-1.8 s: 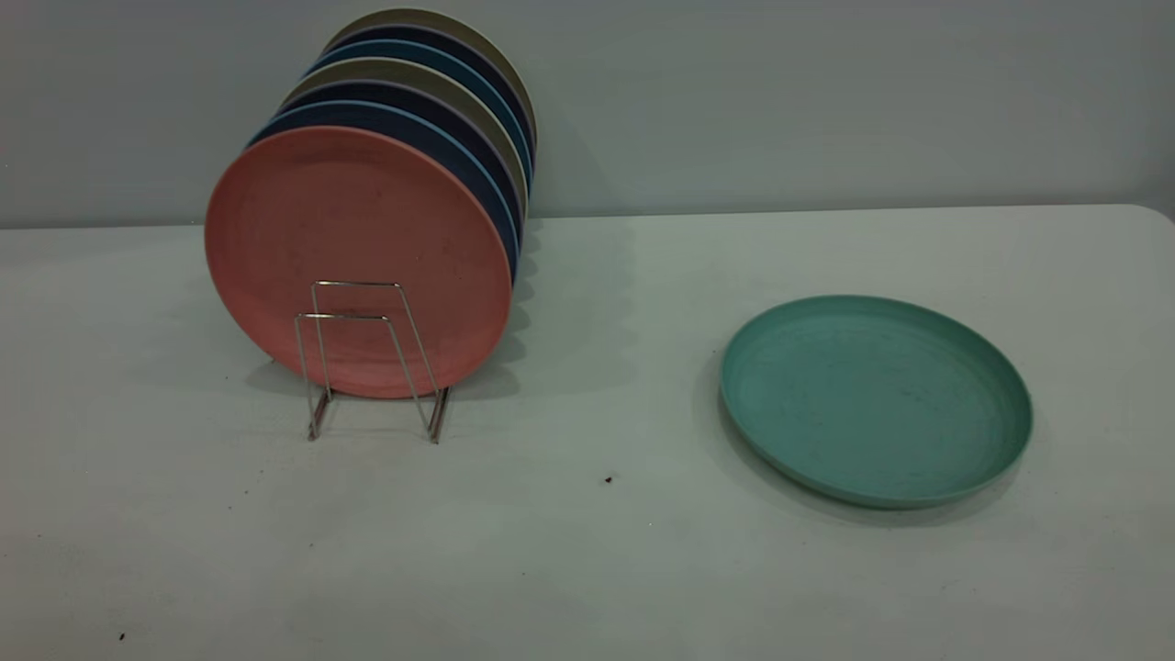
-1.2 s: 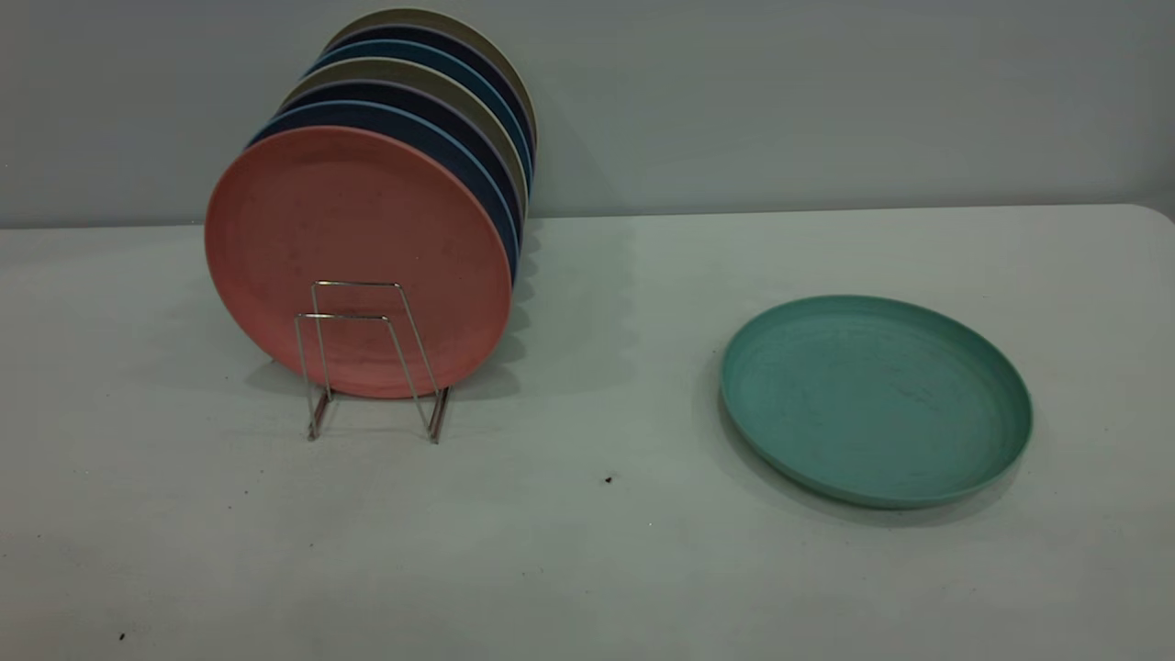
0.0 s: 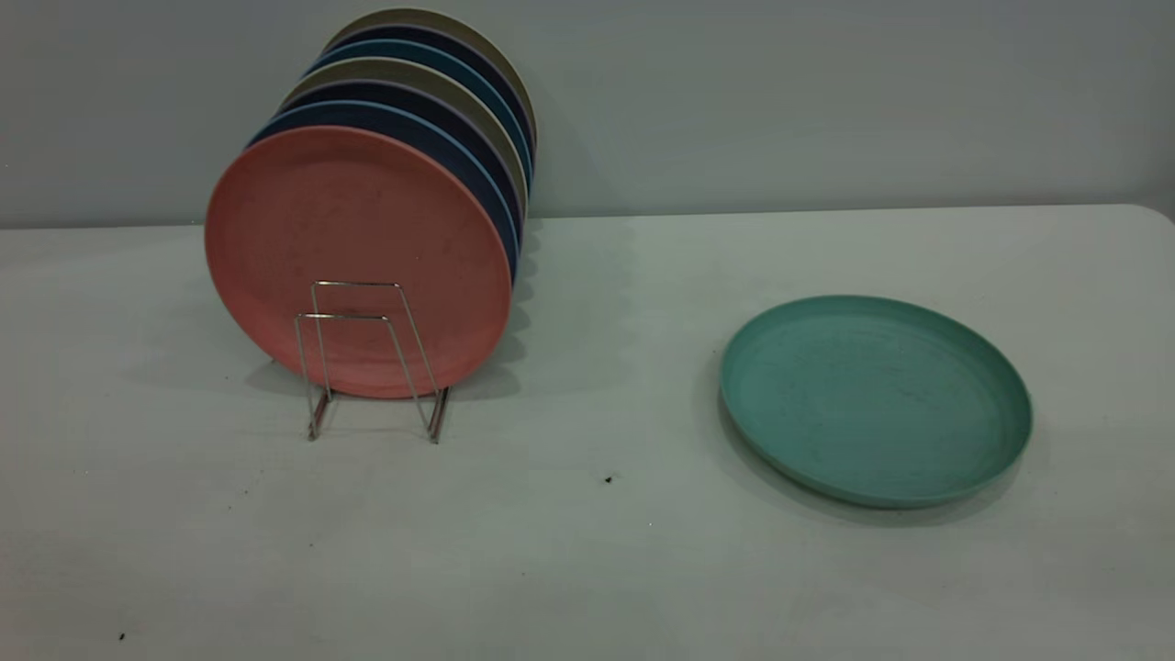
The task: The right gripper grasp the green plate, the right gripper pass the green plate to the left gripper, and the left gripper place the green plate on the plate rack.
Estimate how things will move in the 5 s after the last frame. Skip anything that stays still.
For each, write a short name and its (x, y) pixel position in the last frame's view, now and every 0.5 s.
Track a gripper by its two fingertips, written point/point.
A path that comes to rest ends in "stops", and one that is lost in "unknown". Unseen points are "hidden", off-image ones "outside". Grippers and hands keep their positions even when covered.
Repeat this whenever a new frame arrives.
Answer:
green plate: (876, 400) (876, 400) (876, 400) (876, 400) (876, 400) (855, 397) (863, 381) (859, 331) (759, 314) (620, 325) (482, 334)
robot's left gripper: outside outside outside outside outside outside outside (125, 245)/(180, 217) (352, 330)/(402, 308) (387, 343)/(438, 321) (417, 320)/(436, 309)
robot's right gripper: outside (1153, 146)/outside (1071, 241)/(1122, 271) (1076, 361)/(1120, 391) (1037, 396)/(1075, 429) (969, 411)/(1001, 439) (976, 425)/(978, 426) (1007, 296)/(1008, 297) (887, 320)/(888, 320) (767, 330)/(768, 331) (656, 306)/(660, 310)

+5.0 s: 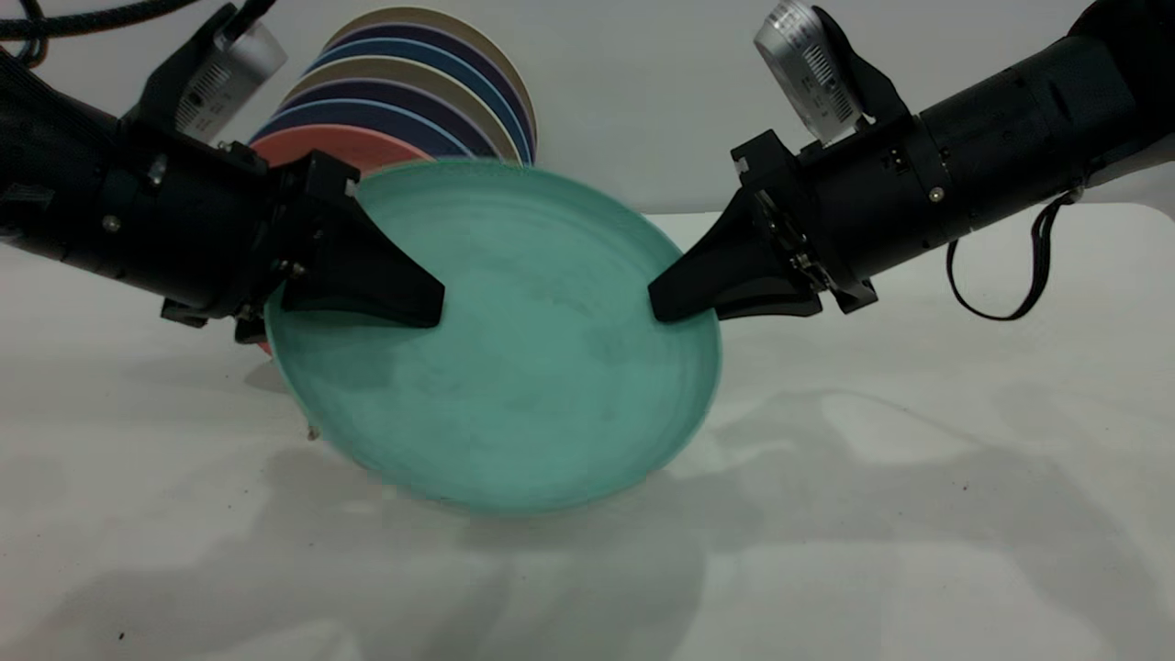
green plate: (492, 336) (372, 314) (247, 226) (226, 122) (282, 127) (305, 141) (311, 167) (314, 205) (323, 235) (334, 265) (343, 292)
robot's left gripper: (411, 325)/(438, 310) (369, 266)/(379, 272) (232, 122)/(226, 138) outside (322, 15)/(318, 34) (331, 59)/(327, 77) (334, 76)/(330, 94) (340, 124)/(336, 141) (343, 142)/(339, 159) (325, 126)/(313, 168) (261, 9)/(252, 55)
robot's right gripper: (655, 303)/(658, 306) (758, 262)/(792, 315) (913, 199)/(938, 260) (915, 203)/(937, 258) (917, 209)/(939, 263) (918, 211)/(940, 265) (918, 212)/(940, 265) (918, 212)/(940, 265) (919, 212)/(940, 266) (919, 214)/(941, 267) (923, 226)/(946, 278)

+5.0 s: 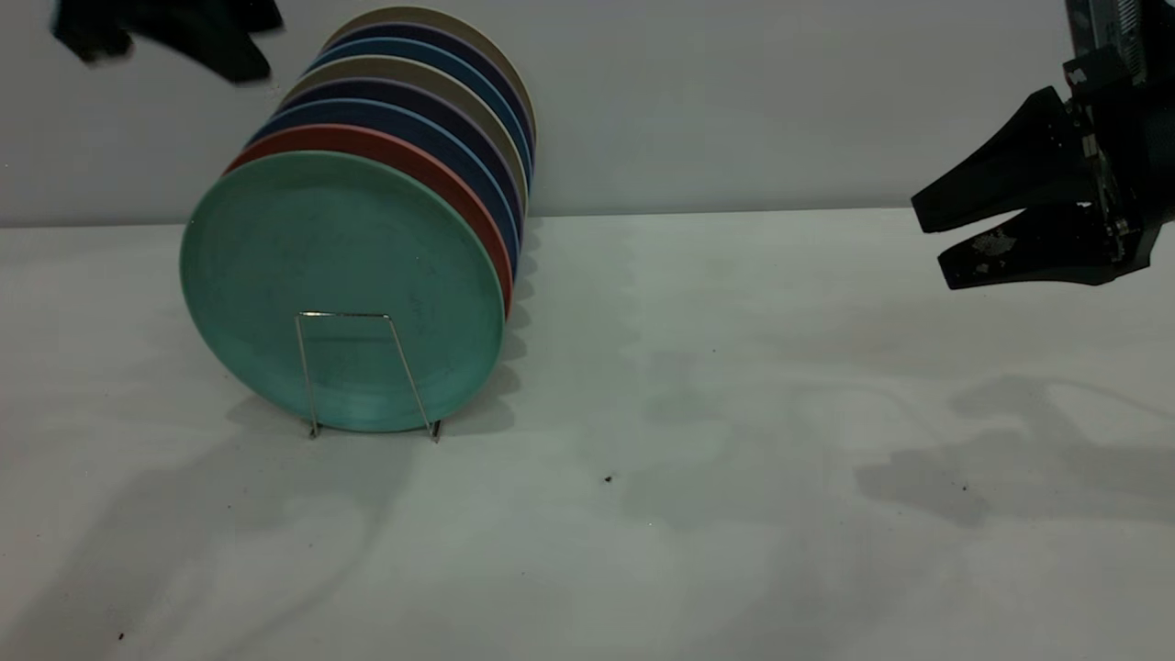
robot's left gripper: (271, 22)/(259, 68) (174, 4)/(222, 11) outside/(33, 19) outside outside outside outside outside outside outside outside
robot's right gripper: (921, 221)/(944, 273) (985, 298)/(1040, 317) outside outside outside outside outside outside outside outside outside

